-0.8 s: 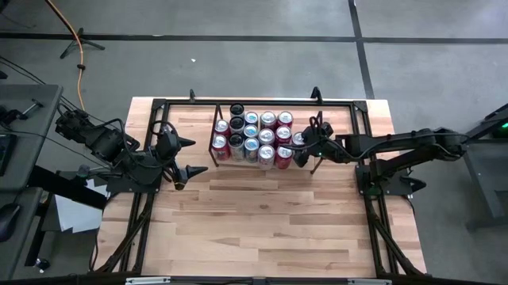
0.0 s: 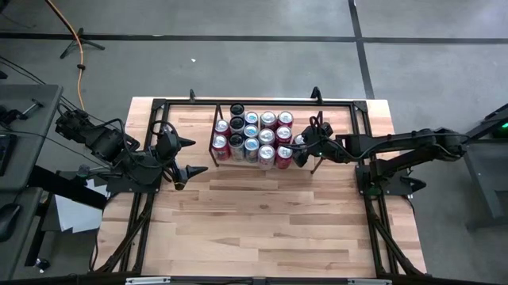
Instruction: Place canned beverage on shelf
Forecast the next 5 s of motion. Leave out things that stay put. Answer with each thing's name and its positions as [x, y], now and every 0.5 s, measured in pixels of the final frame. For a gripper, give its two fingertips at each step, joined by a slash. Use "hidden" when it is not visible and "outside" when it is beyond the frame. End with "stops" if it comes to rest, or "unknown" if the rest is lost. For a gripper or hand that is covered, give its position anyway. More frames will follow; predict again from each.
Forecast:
robot's left gripper: [196, 143]/[205, 165] [196, 143]/[205, 165] [201, 143]/[209, 166] [236, 141]/[233, 167] [234, 132]/[231, 154] [218, 128]/[213, 151] [191, 142]/[191, 144] [189, 148]/[189, 148] [191, 149]/[191, 149] stops
robot's right gripper: [291, 145]/[304, 133] [296, 142]/[306, 126] [293, 139]/[303, 123] [290, 149]/[297, 131] [291, 153]/[297, 134] [291, 152]/[297, 134] [296, 153]/[304, 136] [307, 156]/[317, 142] [329, 169]/[329, 169] [325, 163]/[325, 163] [319, 172]/[319, 172]

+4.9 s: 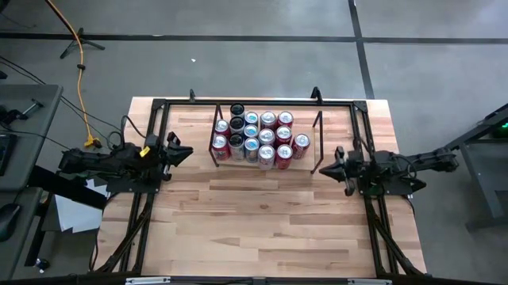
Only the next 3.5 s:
robot's left gripper: [193, 150]/[193, 151] [196, 153]/[196, 154] [200, 161]/[200, 161] stops

